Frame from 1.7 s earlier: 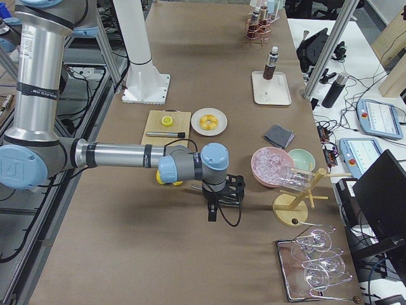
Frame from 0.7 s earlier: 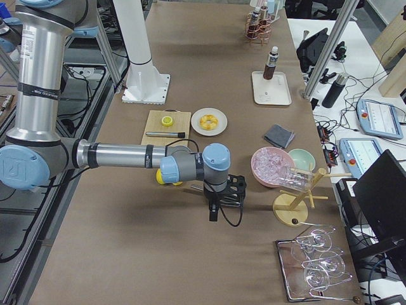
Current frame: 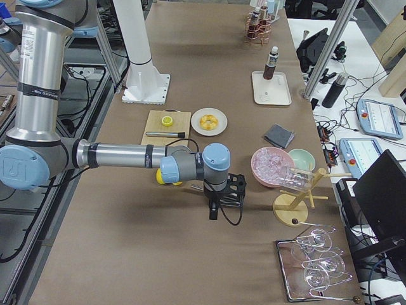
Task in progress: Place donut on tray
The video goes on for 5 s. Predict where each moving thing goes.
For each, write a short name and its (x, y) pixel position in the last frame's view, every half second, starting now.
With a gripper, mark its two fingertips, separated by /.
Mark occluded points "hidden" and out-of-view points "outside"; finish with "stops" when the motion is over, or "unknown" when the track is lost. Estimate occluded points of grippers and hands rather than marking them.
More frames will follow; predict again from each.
yellow donut: (208, 122) (208, 122) (208, 122) (208, 122) (208, 122) (208, 122) hidden hidden hidden (213, 118) (225, 109)
round white plate: (209, 122) (209, 122) (209, 122) (209, 122) (209, 122) (209, 122) (209, 122) (209, 122) (209, 122) (214, 118) (225, 108)
black gripper: (213, 219)/(214, 212) (213, 218)/(213, 211) (213, 216)/(213, 209) (216, 201)/(216, 195) (219, 184)/(220, 178) (223, 167)/(224, 161) (222, 146)/(222, 141) (218, 141)/(218, 136) (213, 139)/(213, 134) (213, 133)/(213, 128) (218, 121)/(220, 116)

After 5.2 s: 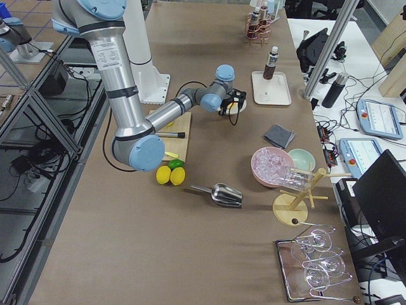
yellow donut: (231, 105) (245, 98) (260, 92) (271, 87) (275, 88) (273, 87) stops
round white plate: (230, 104) (245, 97) (260, 91) (272, 87) (276, 88) (274, 88) stops
black gripper: (221, 115)/(223, 111) (235, 107)/(237, 104) (249, 99)/(251, 96) (260, 94)/(262, 91) (262, 94)/(264, 90) (258, 94)/(260, 90) (255, 94)/(257, 90) (249, 111)/(251, 106) (242, 140)/(243, 135) (235, 171)/(236, 165) (228, 208)/(229, 201)

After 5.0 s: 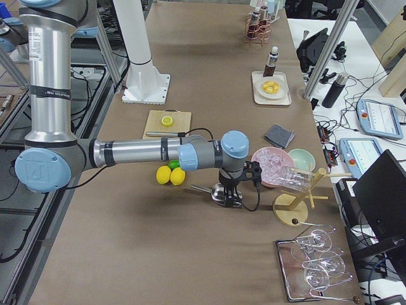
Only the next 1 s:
black gripper: (228, 207)/(229, 200) (229, 216)/(228, 209) (229, 225)/(228, 218)

